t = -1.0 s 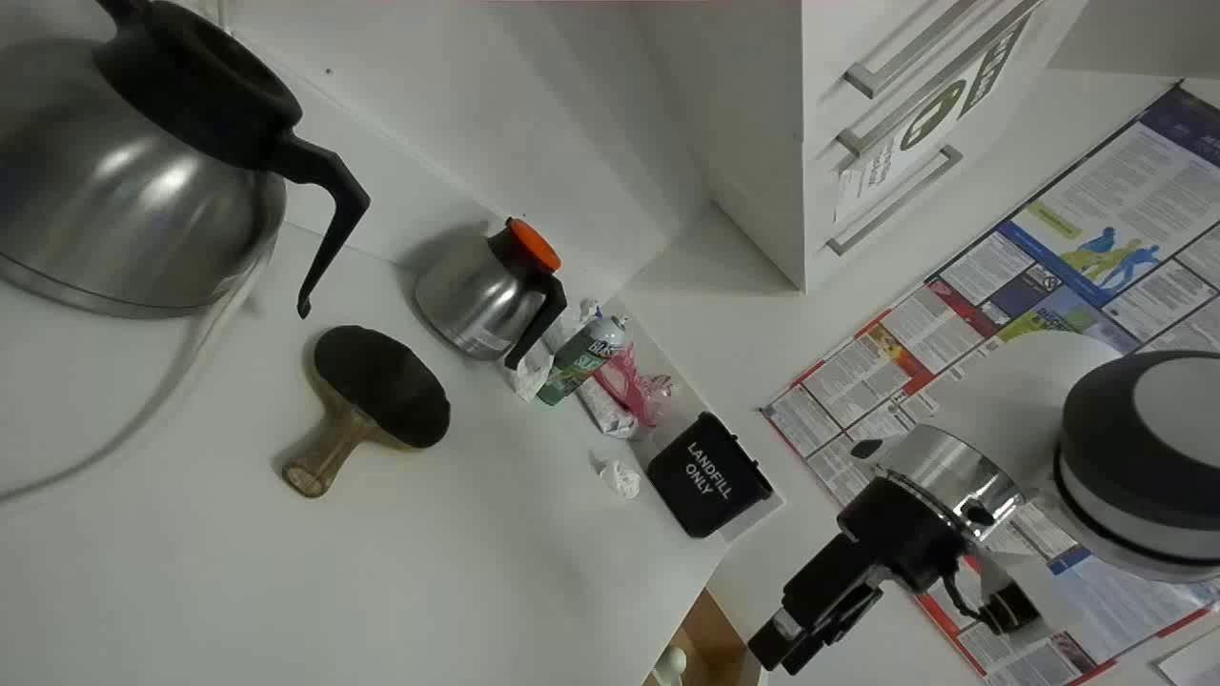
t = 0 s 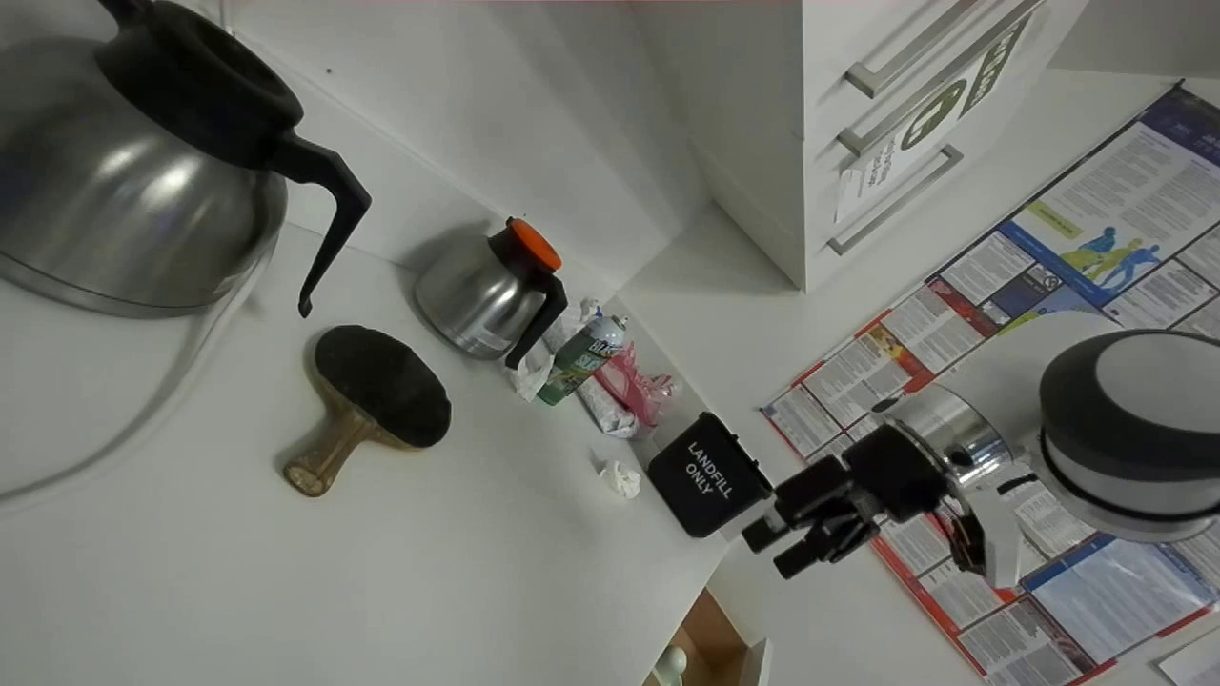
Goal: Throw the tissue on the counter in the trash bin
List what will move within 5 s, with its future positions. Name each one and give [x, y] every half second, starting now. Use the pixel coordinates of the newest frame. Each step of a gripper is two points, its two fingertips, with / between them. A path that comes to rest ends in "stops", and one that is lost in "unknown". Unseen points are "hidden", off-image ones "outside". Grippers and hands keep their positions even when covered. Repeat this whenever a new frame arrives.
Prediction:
crumpled white tissue: [620, 478] [620, 478] [620, 478] [620, 478] [630, 472] [644, 464] [658, 456] [712, 436] [772, 414] [753, 443] hidden
gripper: [776, 566]/[748, 543] [734, 489]/[701, 454] [666, 495]/[630, 461] [663, 490]/[627, 456] [645, 492]/[612, 462] [626, 483]/[613, 472] [648, 461]/[647, 460] [732, 424]/[731, 423] [776, 420]/[775, 418] [765, 448]/[764, 446] [762, 454]/[753, 435]

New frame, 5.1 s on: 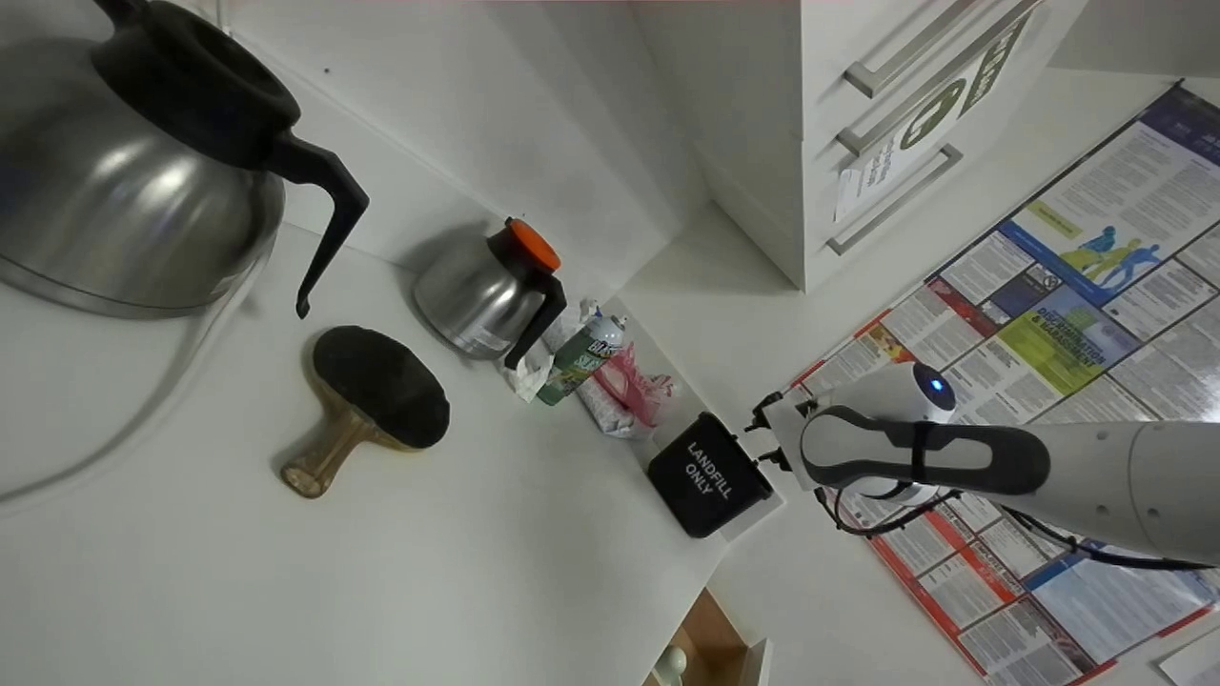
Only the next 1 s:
gripper: [764, 454]/[751, 429] [766, 446]/[747, 401] [782, 438]/[763, 391]

